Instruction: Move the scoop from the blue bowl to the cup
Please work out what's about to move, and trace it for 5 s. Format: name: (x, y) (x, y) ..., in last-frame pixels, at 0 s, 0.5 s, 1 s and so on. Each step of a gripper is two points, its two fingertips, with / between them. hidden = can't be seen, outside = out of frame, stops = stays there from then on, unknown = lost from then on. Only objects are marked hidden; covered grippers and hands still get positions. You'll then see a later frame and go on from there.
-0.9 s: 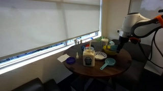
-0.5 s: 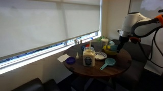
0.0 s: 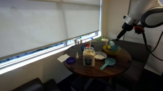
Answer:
small teal scoop: (86, 48) (86, 48) (86, 48) (86, 48) (86, 48) (86, 48) (86, 48) (86, 48) (86, 46) (88, 42) (94, 33)
gripper: (120, 37)/(116, 41) (110, 30)/(106, 32) (106, 32)/(102, 33) (103, 39)/(99, 40) (103, 45)/(98, 46) (100, 46)/(95, 47) (95, 48)/(91, 49) (93, 50)/(90, 51) (91, 50)/(91, 50) (90, 44)/(90, 44) (96, 35)/(95, 35)

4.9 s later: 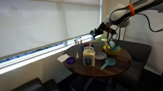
small teal scoop: (92, 34) (100, 28) (102, 27) (103, 25) (102, 31) (101, 36) (102, 37) (103, 38) (102, 37) (104, 38) (104, 40)
gripper: (94, 37)/(94, 37) (101, 31)/(100, 31) (101, 30)/(101, 30) (104, 26)/(104, 25) (102, 30)/(102, 30) (101, 36)/(101, 35) (102, 36)/(102, 36) (102, 36)/(102, 36) (101, 36)/(101, 36) (103, 36)/(103, 36) (103, 38)/(103, 35)

